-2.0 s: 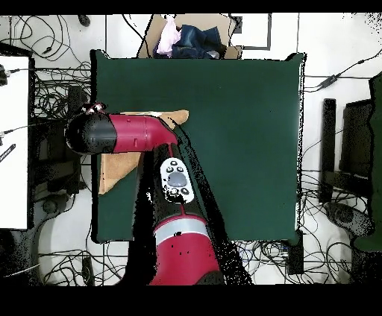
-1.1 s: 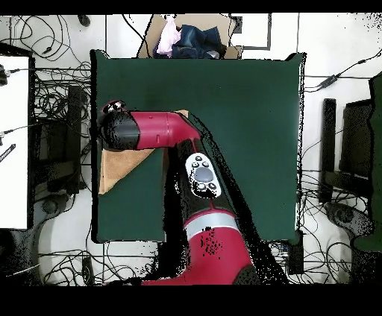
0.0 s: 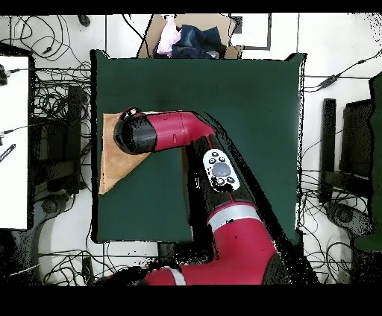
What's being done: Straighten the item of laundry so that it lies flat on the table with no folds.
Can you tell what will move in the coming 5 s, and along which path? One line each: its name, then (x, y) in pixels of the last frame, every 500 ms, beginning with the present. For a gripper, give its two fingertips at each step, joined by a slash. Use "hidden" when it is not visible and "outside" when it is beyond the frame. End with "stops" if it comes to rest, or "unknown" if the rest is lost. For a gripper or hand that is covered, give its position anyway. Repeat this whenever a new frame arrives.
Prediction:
gripper: (142, 123)/(142, 123) (145, 127)/(145, 127) (144, 125)/(149, 129) (141, 121)/(151, 129) (141, 120)/(150, 127) (140, 123)/(150, 129) (150, 125)/(161, 130) (151, 127)/(162, 132) (149, 139)/(160, 142) (153, 140)/(163, 143) (153, 140)/(163, 143)

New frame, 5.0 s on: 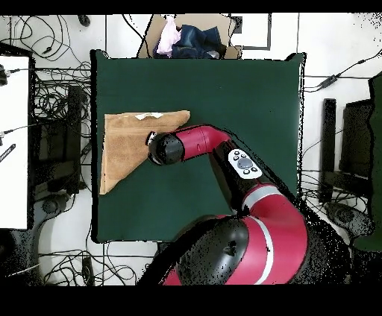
tan folded towel: (134, 142) (135, 142) (137, 142) (140, 144) (148, 147) (158, 151) (169, 149) (177, 145) stops
gripper: (153, 140)/(162, 143) (157, 141)/(158, 141) (159, 141)/(160, 141) (162, 142)/(162, 142) (169, 148)/(169, 148) (178, 150)/(178, 150) (189, 145)/(189, 145) (196, 140)/(196, 140) (192, 139)/(202, 139) (191, 140)/(202, 139) (177, 139)/(188, 138)

